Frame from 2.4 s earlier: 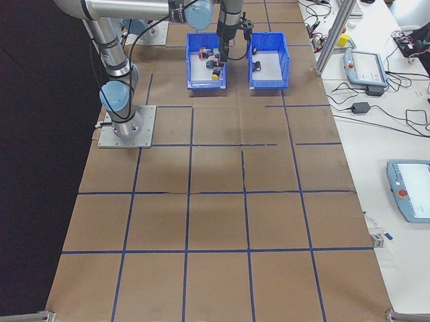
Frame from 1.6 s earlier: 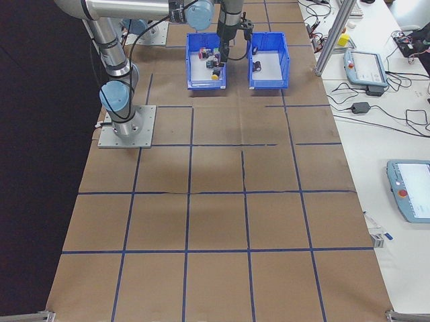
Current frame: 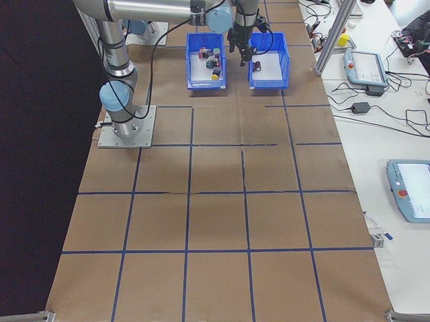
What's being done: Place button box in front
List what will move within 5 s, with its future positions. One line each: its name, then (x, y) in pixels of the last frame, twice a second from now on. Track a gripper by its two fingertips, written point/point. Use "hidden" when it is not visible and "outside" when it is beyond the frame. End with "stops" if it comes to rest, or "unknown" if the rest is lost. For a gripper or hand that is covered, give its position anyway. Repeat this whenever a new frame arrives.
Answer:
blue bin with coloured buttons: (206, 62) (206, 62) (206, 62) (206, 62) (206, 62) (206, 62) (206, 62) (205, 62) (205, 61) (205, 55) (231, 47)
blue bin with dark cylinders: (269, 61) (269, 61) (269, 61) (269, 61) (269, 61) (269, 61) (270, 60) (274, 62) (277, 71) (275, 89) (269, 103)
robot's left gripper: outside outside/(197, 4) (173, 11)/(189, 14) (174, 26)/(190, 27) (178, 36)/(194, 38) (179, 44)/(195, 45) (181, 52)/(193, 52) (185, 55)/(190, 55) (186, 57)/(186, 57) (189, 49)/(189, 49) (210, 32)/(210, 32)
robot's right gripper: (232, 53)/(242, 66) (244, 48)/(259, 57) (247, 43)/(264, 48) (242, 42)/(259, 43) (243, 46)/(259, 46) (248, 53)/(253, 53) (251, 52)/(252, 52) (255, 49)/(256, 49) (259, 59)/(260, 58) (254, 77)/(256, 77) (249, 92)/(251, 91)

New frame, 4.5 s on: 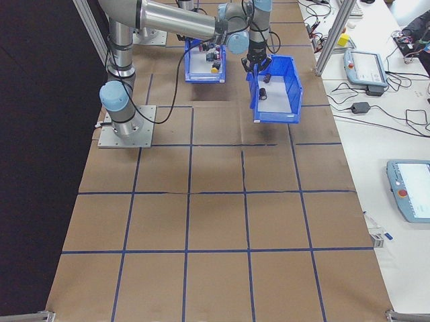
blue bin with coloured buttons: (205, 55) (233, 46) (254, 43) (258, 51) (262, 59) (264, 63) stops
blue bin with dark cylinders: (275, 90) (268, 103) (262, 113) (256, 115) (250, 116) (242, 114) (234, 107) (225, 101) (221, 91) (217, 81) (213, 72)
robot's left gripper: (189, 48)/(189, 48) (211, 32)/(211, 32) (239, 40)/(241, 40) (246, 52)/(251, 52) (242, 53)/(257, 52) (237, 43)/(252, 43) (221, 13)/(236, 18) outside/(217, 0) outside outside outside
robot's right gripper: (254, 78)/(256, 77) (249, 92)/(250, 92) (240, 102)/(241, 102) (233, 104)/(235, 104) (228, 103)/(230, 103) (220, 102)/(222, 102) (211, 99)/(212, 99) (206, 88)/(207, 88) (199, 80)/(201, 80) (195, 70)/(196, 70) (195, 62)/(197, 62)

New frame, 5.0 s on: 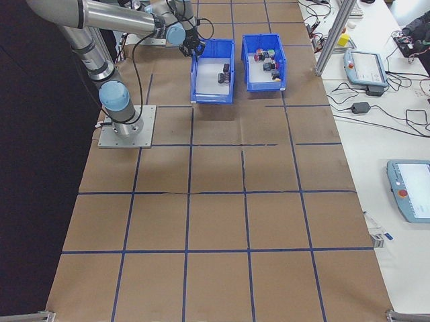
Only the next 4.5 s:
robot's right gripper: (195, 62)/(197, 62) (194, 62)/(195, 62) (194, 64)/(196, 64) (186, 64)/(202, 62) (187, 59)/(202, 56) (193, 55)/(210, 54) (209, 57)/(225, 61) (216, 54)/(226, 66) (227, 50)/(230, 64) (229, 53)/(230, 67)

